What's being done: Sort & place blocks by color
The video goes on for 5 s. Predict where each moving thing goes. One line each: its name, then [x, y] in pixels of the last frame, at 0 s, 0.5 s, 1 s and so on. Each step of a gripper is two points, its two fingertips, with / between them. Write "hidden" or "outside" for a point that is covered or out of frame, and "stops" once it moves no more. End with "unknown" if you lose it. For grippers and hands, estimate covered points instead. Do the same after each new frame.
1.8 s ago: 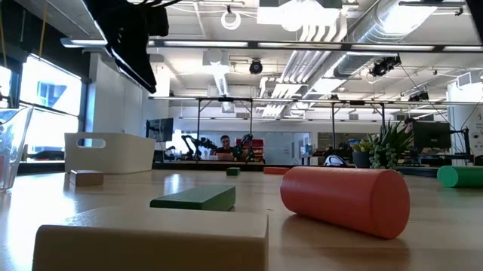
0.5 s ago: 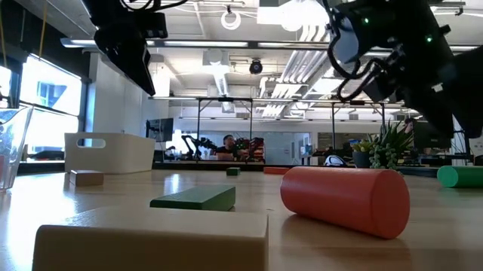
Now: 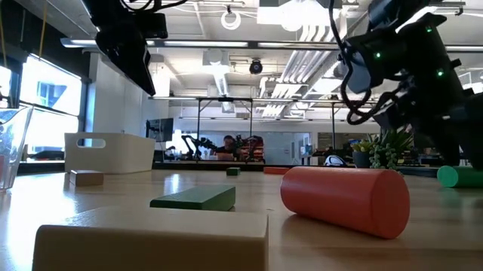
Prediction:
green cylinder block: [463, 177] [460, 176] [430, 172] [326, 108] [262, 37] [236, 6] [229, 3] [226, 2] [226, 2] [226, 2] [224, 11]
robot's left gripper: [156, 94]/[154, 94] [162, 90]/[160, 91] [177, 80]/[176, 81] [180, 78]/[180, 76] [205, 50]/[205, 42] [215, 30]/[214, 31] [224, 9]/outside [224, 10]/outside [230, 11]/outside [236, 9]/outside [235, 11]/[236, 3]
robot's right gripper: outside/[461, 166] [481, 192]/[471, 189] [431, 181]/[431, 180] [310, 110]/[315, 114] [248, 30]/[254, 39] [226, 1]/[231, 12] outside outside outside outside outside/[227, 6]

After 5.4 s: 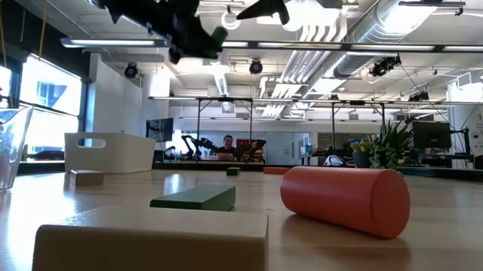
green cylinder block: [216, 42] [166, 86] [126, 106] [118, 120] [118, 131] hidden hidden hidden hidden hidden hidden
red rectangular block: [277, 171] [277, 171] [277, 171] [277, 171] [277, 171] [277, 171] [277, 171] [278, 171] [273, 155] [235, 116] [214, 92]
robot's left gripper: [218, 53]/[221, 49] [161, 95]/[165, 94] [114, 110]/[119, 110] [105, 124]/[112, 126] [104, 134]/[112, 135] [103, 134]/[116, 135] [127, 116]/[140, 115] [145, 99]/[157, 97] [160, 96]/[167, 91] [181, 85]/[188, 75] [186, 80]/[193, 66]
robot's right gripper: outside/[235, 18] [231, 21]/[246, 37] [248, 50]/[262, 61] [255, 84]/[268, 93] [255, 129]/[269, 134] [266, 150]/[281, 152] [271, 169]/[284, 168] [276, 177]/[283, 177] [271, 157]/[276, 158] [232, 116]/[238, 120] [205, 90]/[212, 94]

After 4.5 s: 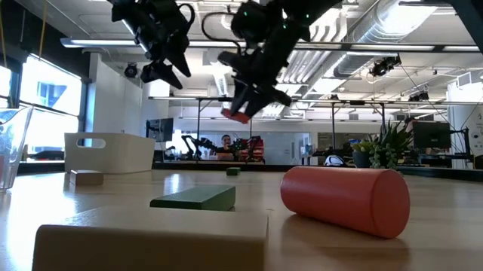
red rectangular block: [235, 116] [214, 92] [204, 75] [200, 70] [197, 66] [194, 68] [127, 69] [41, 35] hidden hidden hidden
robot's left gripper: [181, 85]/[188, 75] [186, 80]/[193, 66] [189, 74]/[198, 59] [190, 71]/[199, 56] [195, 69]/[198, 64] [194, 68]/[195, 65] [133, 70]/[134, 67] [32, 34]/[30, 30] outside outside outside
robot's right gripper: [232, 116]/[238, 120] [205, 90]/[212, 94] [202, 81]/[208, 83] [197, 72]/[202, 73] [195, 72]/[201, 72] [190, 70]/[202, 73] [192, 77]/[205, 81] [195, 81]/[209, 85] [197, 84]/[210, 88] [200, 87]/[212, 90] [202, 89]/[214, 92]

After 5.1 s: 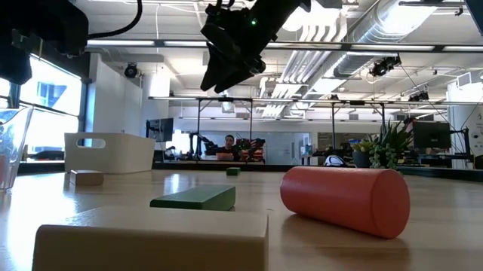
clear plastic container: [9, 148] [9, 148] [9, 148] [9, 148] [9, 148] [9, 148] [9, 148] [9, 148] [9, 144] [8, 137] [6, 139]
robot's left gripper: outside [73, 45]/[56, 20] [134, 69]/[118, 65] [139, 104]/[121, 105] [120, 133]/[100, 133] [107, 147]/[83, 144] [104, 168]/[71, 165] [116, 176]/[82, 176] [109, 186]/[85, 187] [108, 182]/[91, 183] [104, 176]/[89, 177]
robot's right gripper: [203, 90]/[215, 92] [204, 91]/[217, 94] [203, 89]/[218, 95] [202, 89]/[219, 96] [219, 102]/[235, 106] [221, 105]/[238, 108] [222, 105]/[239, 109] [227, 108]/[243, 112] [231, 111]/[247, 113] stops

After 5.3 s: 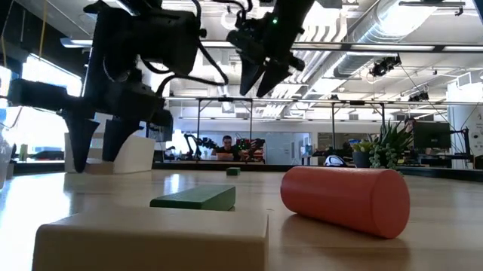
natural wood block: [95, 167] [128, 125] [187, 48] hidden hidden hidden hidden hidden [237, 13] [272, 20] [366, 23]
robot's left gripper: [110, 169]/[96, 170] [140, 131]/[128, 132] [195, 54]/[193, 52] outside outside outside outside outside outside outside outside
robot's right gripper: [242, 96]/[257, 98] [243, 75]/[257, 83] [227, 35]/[236, 52] [208, 5]/[215, 26] outside outside outside outside outside/[214, 6] [255, 27]/[263, 37] [359, 43]/[368, 48]

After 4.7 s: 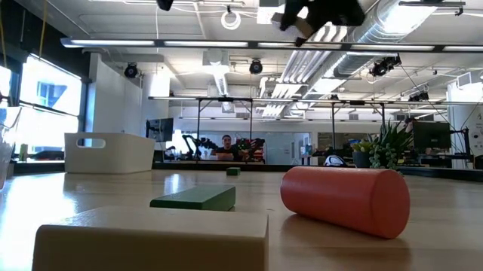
natural wood block: [295, 24] [414, 22] hidden hidden hidden hidden hidden hidden hidden hidden hidden
robot's left gripper: outside outside outside [205, 14]/outside [220, 49]/[229, 27] [205, 77]/[214, 48] [146, 135]/[143, 105] [47, 172]/[17, 144] outside outside [100, 95]/[89, 59]
robot's right gripper: [284, 33]/[293, 43] [419, 36]/[426, 40] outside outside outside outside outside outside outside outside outside

